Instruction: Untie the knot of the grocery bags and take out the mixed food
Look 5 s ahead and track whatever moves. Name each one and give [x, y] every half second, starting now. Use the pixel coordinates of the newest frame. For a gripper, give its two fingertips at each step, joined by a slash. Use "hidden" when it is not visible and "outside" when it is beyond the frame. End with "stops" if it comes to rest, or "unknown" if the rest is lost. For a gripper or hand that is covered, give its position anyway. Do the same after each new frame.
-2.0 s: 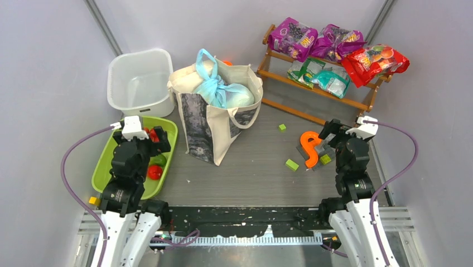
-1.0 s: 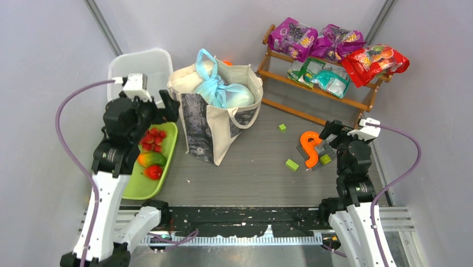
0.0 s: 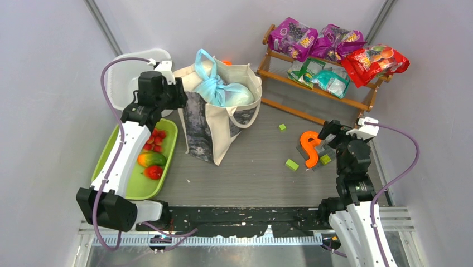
beige canvas tote bag: [215, 111] [218, 112] [220, 114] [220, 114] [223, 115] [223, 115] [221, 115] [221, 115] [222, 117] [221, 119] [223, 131]
light blue plastic grocery bag: [221, 91] [223, 93] [226, 97] [227, 97] [228, 97] [229, 98] [228, 99] [228, 100] [230, 105] [229, 110] [226, 119]
robot's left gripper: [177, 97]/[186, 97] [183, 101]/[184, 101] [185, 117]/[186, 117] [185, 119]/[186, 119] [189, 120]/[190, 121] [183, 118]/[203, 133] [161, 69]/[186, 76] [174, 82]/[192, 84] [191, 88]/[192, 88] [198, 89]/[199, 90] [197, 115]/[198, 115]
robot's right gripper: [326, 122]/[349, 130] [324, 122]/[347, 129] [283, 111]/[301, 113] [266, 100]/[287, 104] [274, 102]/[279, 103] [270, 97]/[270, 97] [266, 102]/[267, 102] [267, 110]/[268, 110] [266, 113]/[267, 113] [260, 113]/[261, 113] [265, 118]/[285, 114]

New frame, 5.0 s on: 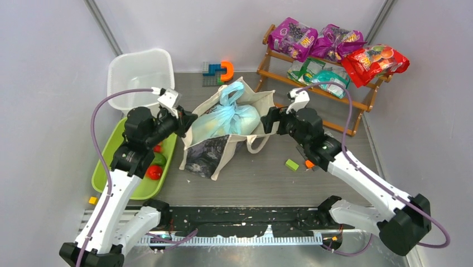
beige canvas tote bag: [222, 131] [223, 131] [223, 131] [223, 131] [223, 131] [220, 130] [217, 129] [212, 128] [213, 125] stops
light blue plastic grocery bag: [226, 119] [227, 119] [227, 119] [227, 119] [226, 119] [228, 115] [229, 110] [250, 103] [275, 120] [297, 137] [299, 143]
red-orange snack packet: hidden hidden hidden hidden [209, 118] [206, 120] [201, 123] [205, 120] [215, 120] [224, 121] [226, 122]
robot's left gripper: [197, 114]/[197, 115] [199, 115]/[200, 116] [200, 115]/[201, 116] [201, 116]/[202, 116] [200, 115]/[201, 116] [196, 113]/[197, 113] [186, 108]/[187, 108] [177, 109]/[178, 109] [167, 104]/[191, 111] [223, 102]/[238, 126] [230, 127]/[234, 135]
robot's right gripper: [262, 119]/[282, 115] [258, 114]/[277, 106] [233, 117]/[251, 112] [218, 113]/[236, 107] [218, 113]/[220, 112] [226, 110]/[227, 110] [244, 96]/[245, 95] [277, 69]/[278, 68] [316, 83]/[317, 83] [311, 114]/[312, 113] [310, 123]/[311, 123]

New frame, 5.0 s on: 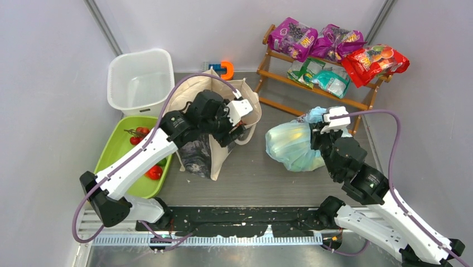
beige canvas tote bag: [214, 122] [210, 120] [206, 110] [211, 92] [216, 84] stops
light blue plastic grocery bag: [299, 143] [298, 147] [295, 151] [289, 154] [282, 159] [270, 161] [248, 164] [245, 162] [245, 162] [249, 162] [249, 162]
red-orange snack packet: [226, 122] hidden hidden [198, 94] [212, 83] stops
robot's left gripper: [229, 123]/[237, 138] [224, 119]/[225, 120] [223, 91]/[224, 92] [222, 60]/[223, 60] [212, 37]/[232, 50] [191, 67]/[214, 79] [178, 106]/[200, 114] [176, 112]/[198, 120] [200, 119]/[218, 135] [218, 146]/[234, 153] [234, 153]/[250, 156]
robot's right gripper: [311, 122]/[312, 122] [305, 128]/[306, 128] [298, 132]/[299, 132] [293, 135]/[294, 135] [287, 139]/[288, 138] [272, 141]/[273, 141] [247, 144]/[248, 144] [237, 142]/[254, 136] [247, 142]/[268, 132] [269, 133]/[288, 127] [272, 138]/[288, 134]

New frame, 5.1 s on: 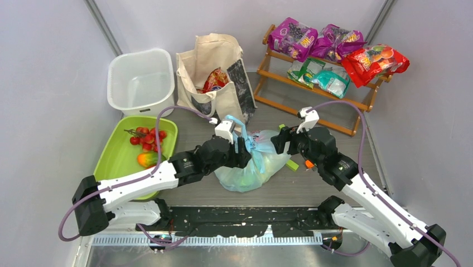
robot's left gripper: [235, 152]/[250, 155] [243, 150]/[252, 152] [248, 150]/[256, 152] [246, 152]/[247, 152] [246, 155]/[247, 156] [246, 155]/[246, 156] [245, 156]/[246, 156] [245, 155]/[246, 156] [239, 153]/[240, 153] [230, 150]/[241, 157] [246, 134]/[256, 143]
robot's right gripper: [272, 139]/[288, 135] [271, 140]/[287, 136] [271, 141]/[287, 137] [264, 148]/[280, 140] [255, 157]/[266, 148] [254, 151]/[263, 143] [254, 155]/[264, 148] [259, 150]/[259, 150] [267, 143]/[267, 143] stops

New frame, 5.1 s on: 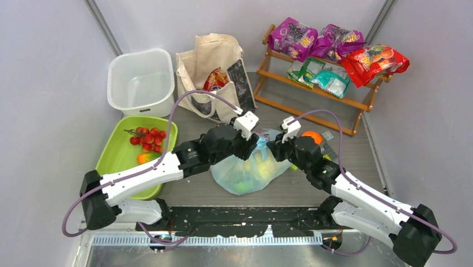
robot's left gripper: [246, 135]/[256, 144] [247, 137]/[256, 146] [251, 142]/[251, 143] [245, 145]/[245, 145] [238, 145]/[239, 146] [237, 144]/[238, 145] [237, 144]/[238, 144] [237, 144]/[237, 144] [236, 143]/[237, 144] [236, 143]/[236, 143] [224, 135]/[225, 135]
robot's right gripper: [268, 144]/[269, 143] [269, 144]/[269, 144] [268, 144]/[269, 144] [271, 142]/[272, 142] [273, 142]/[276, 140] [265, 151]/[279, 138] [258, 152]/[271, 140] [253, 148]/[266, 136] [250, 152]/[263, 138] [258, 145]/[260, 143] [272, 132]/[272, 131]

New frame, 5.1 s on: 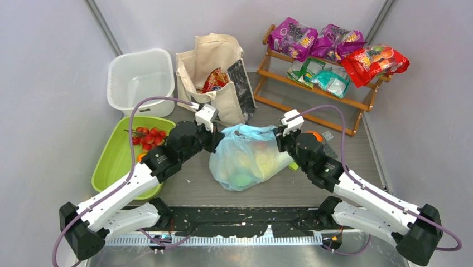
light blue plastic grocery bag: [248, 156] [242, 152] [235, 156] [234, 156] [233, 156] [232, 156] [231, 156] [235, 153] [246, 143] [244, 150] [243, 154]
robot's left gripper: [222, 133]/[223, 133] [213, 126]/[214, 126] [206, 129]/[214, 133] [208, 115]/[224, 126] [215, 113]/[230, 121] [221, 118]/[221, 118] [220, 124]/[220, 125] [208, 123]/[209, 123] [201, 114]/[201, 114] [205, 139]/[205, 140] [200, 120]/[214, 140]
robot's right gripper: [275, 129]/[276, 129] [282, 125]/[282, 125] [282, 128]/[283, 127] [268, 142]/[284, 132] [249, 164]/[261, 146] [240, 163]/[250, 146] [241, 145]/[256, 132] [263, 121]/[264, 121] [289, 98]/[290, 98] [281, 104]/[282, 103] [274, 107]/[290, 104]

